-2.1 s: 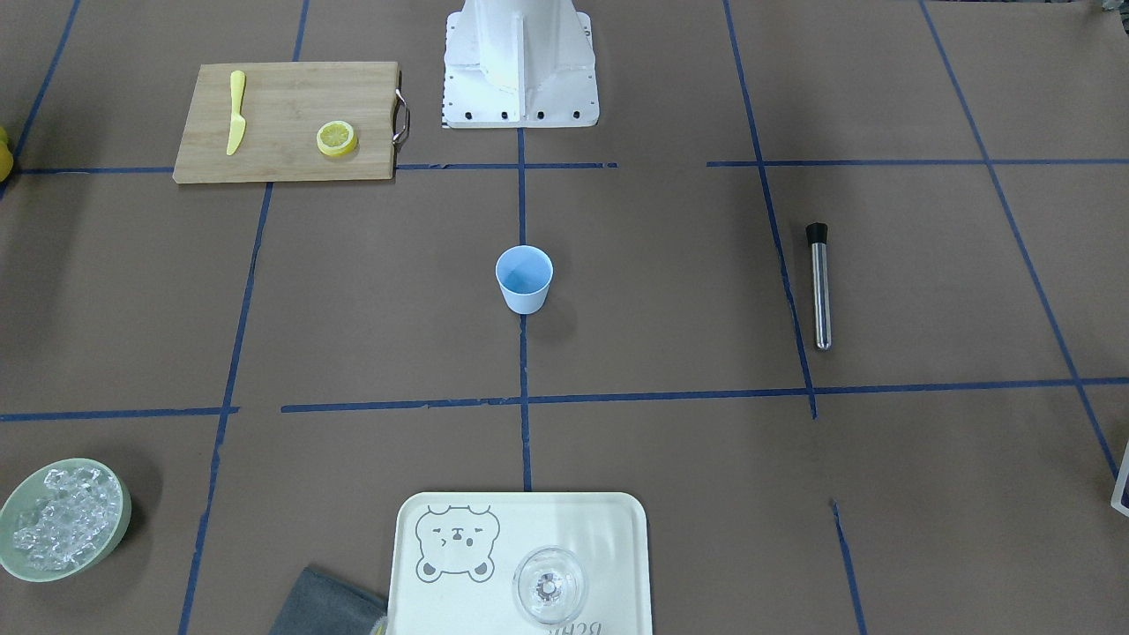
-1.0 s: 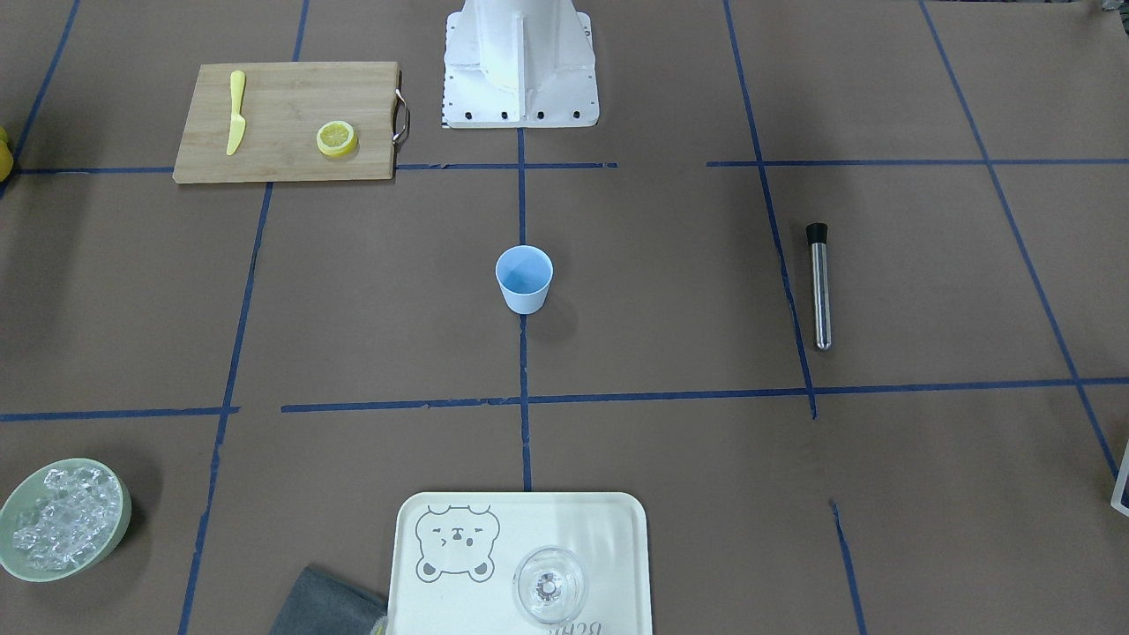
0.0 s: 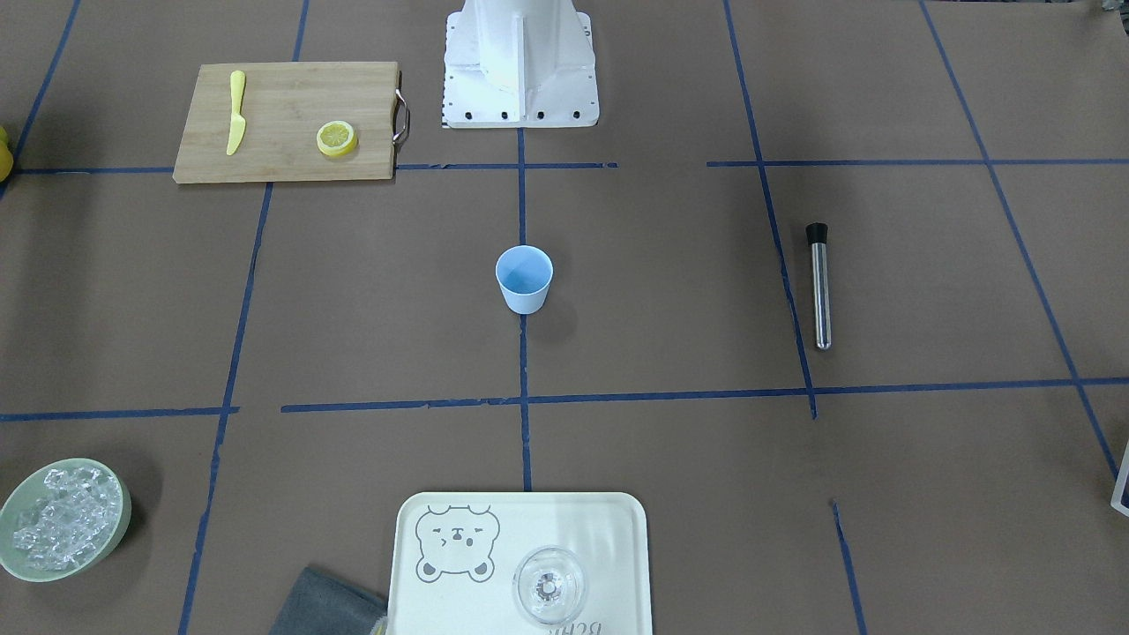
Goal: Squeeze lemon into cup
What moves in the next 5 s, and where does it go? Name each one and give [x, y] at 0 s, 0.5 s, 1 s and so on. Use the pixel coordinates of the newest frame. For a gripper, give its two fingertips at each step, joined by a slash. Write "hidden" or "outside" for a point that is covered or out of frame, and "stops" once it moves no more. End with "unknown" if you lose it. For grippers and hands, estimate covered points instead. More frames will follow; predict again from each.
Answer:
robot's right gripper: outside outside [137, 172]/[59, 197] [203, 118]/[136, 140] [278, 127]/[215, 139] [330, 124]/[273, 131] [360, 144]/[304, 148] [364, 143]/[309, 146] stops

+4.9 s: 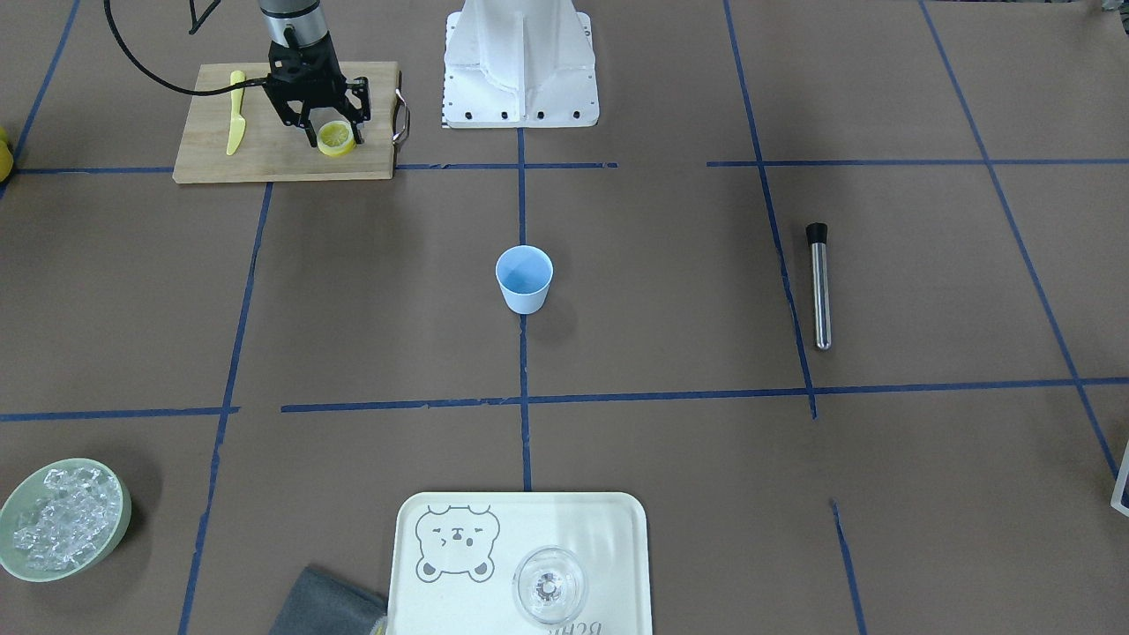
lemon slice: [337, 138] [337, 138] [334, 123] [332, 106] [335, 100] [399, 133] [471, 171] [518, 240] [525, 263] [525, 277] [526, 286]
robot's right gripper: [358, 142]/[316, 145] [356, 143]/[319, 145] [355, 137]/[330, 139] [344, 124]/[342, 125] [343, 117]/[341, 117] [410, 133]/[408, 133] [476, 188]/[473, 188] [524, 258]/[520, 258] [538, 267]/[514, 267] [550, 262]/[500, 263] [534, 270]/[466, 273]

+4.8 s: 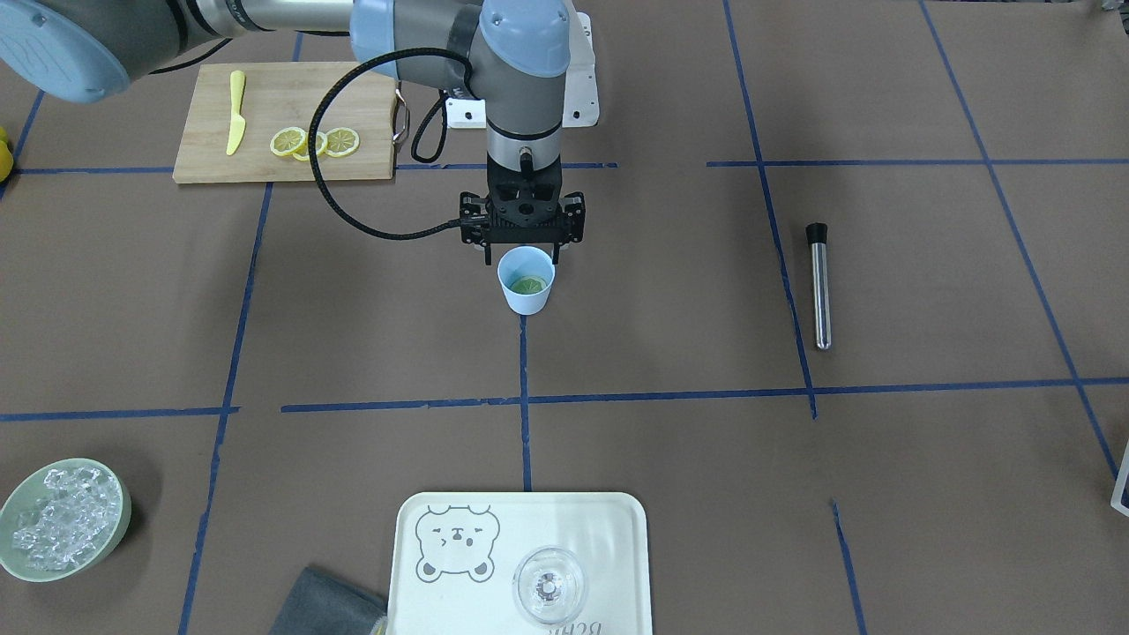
robot's left gripper: outside outside outside [1112, 307]/[1030, 270] [979, 322]/[911, 301] [893, 328]/[833, 318] [861, 325]/[812, 316] [855, 330]/[810, 322] [851, 336]/[809, 329] [843, 335]/[803, 328] [839, 335]/[802, 328]
robot's right gripper: [549, 261]/[492, 262] [454, 302]/[379, 311] [245, 342]/[156, 358] [37, 325]/outside outside outside outside outside stops

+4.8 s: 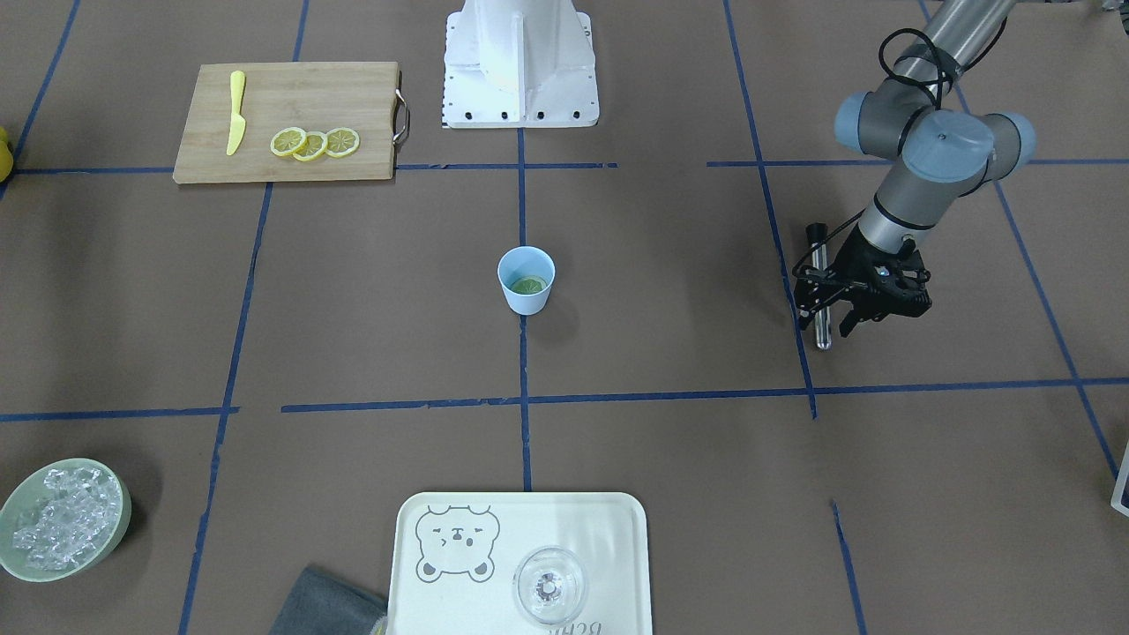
steel muddler with black tip: [820, 286] [820, 284] [819, 283] [816, 279] [812, 272] [765, 243] [713, 211] [620, 184] [583, 197] [556, 217] [530, 235]
robot's left gripper: [840, 335]/[802, 328] [836, 335]/[805, 329] [829, 334]/[812, 331] [826, 328]/[809, 324] [823, 320]/[805, 315] [779, 304]/[760, 294] [711, 234]/[693, 214] [629, 188]/[614, 161] [534, 167]/[523, 140] [520, 197]/[509, 174] [529, 222]/[516, 201]

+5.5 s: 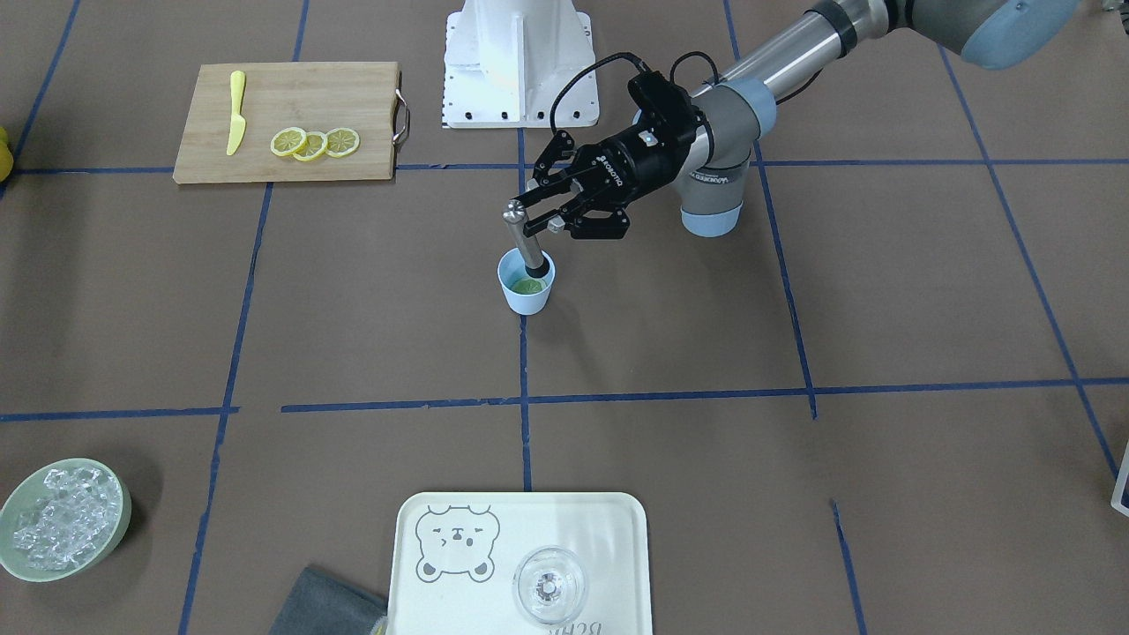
steel muddler with black tip: [526, 242] [523, 245] [522, 248] [537, 245] [552, 242] [635, 256] [727, 272] [801, 277] [848, 264] [853, 273] [845, 288]
robot's left gripper: [522, 228]/[509, 209] [519, 240]/[506, 223] [513, 239]/[501, 221] [518, 216]/[504, 196] [545, 239]/[530, 219] [587, 281]/[569, 265] [709, 327]/[688, 319] [828, 324]/[808, 321] [875, 311]/[856, 310] [875, 321]/[857, 322] [868, 333]/[848, 333]

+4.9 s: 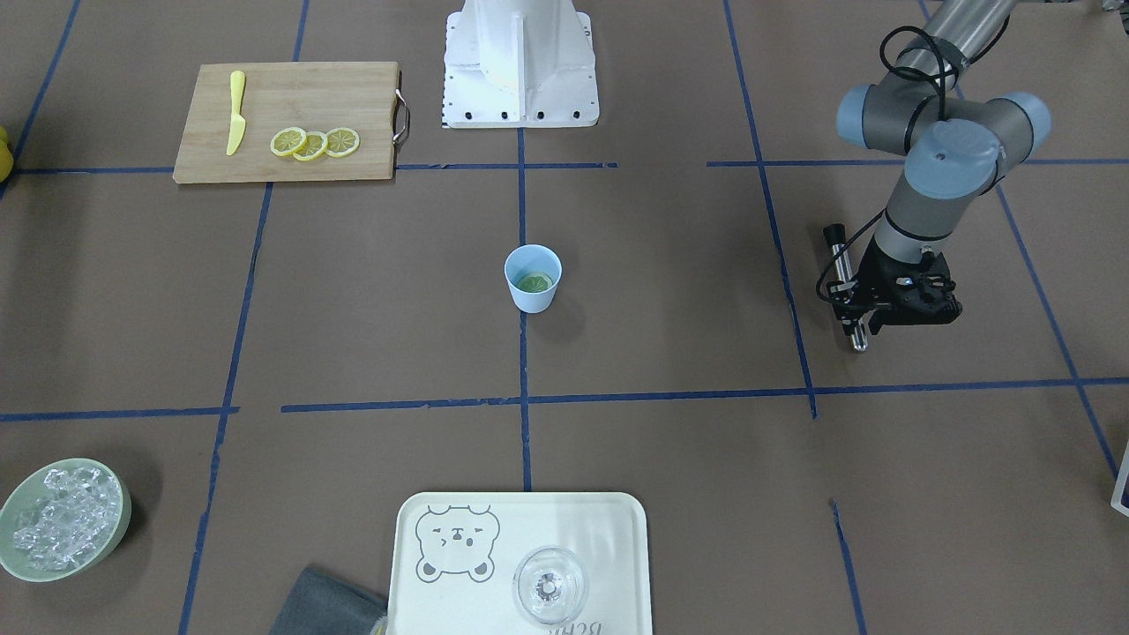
robot's left gripper: [869, 332]/[849, 333] [894, 330]/[833, 329] [1034, 337]/[959, 324] outside outside outside stops

